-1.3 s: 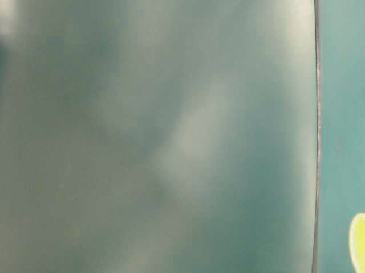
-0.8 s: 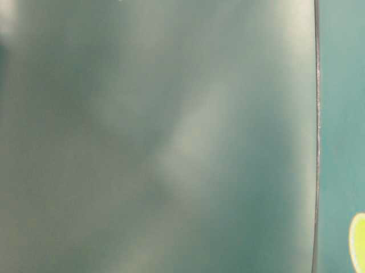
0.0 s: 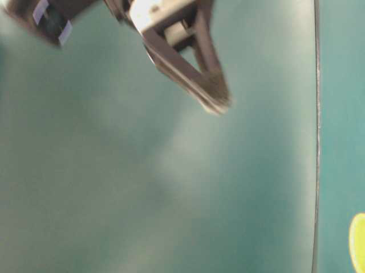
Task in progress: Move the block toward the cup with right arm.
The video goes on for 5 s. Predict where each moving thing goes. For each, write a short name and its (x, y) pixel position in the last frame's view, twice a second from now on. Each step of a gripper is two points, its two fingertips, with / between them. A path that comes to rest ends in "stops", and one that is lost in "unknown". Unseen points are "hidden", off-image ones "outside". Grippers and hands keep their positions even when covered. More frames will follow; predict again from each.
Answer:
orange block: hidden hidden hidden hidden hidden hidden (298, 236) (278, 250) (275, 250) (277, 248) (279, 247)
black and white robot gripper: (230, 106)/(220, 113) (317, 136)/(297, 139) outside outside outside outside (312, 241)/(305, 238) (290, 258)/(285, 252) (286, 258)/(282, 252) (289, 255)/(285, 249) (291, 254)/(286, 247)

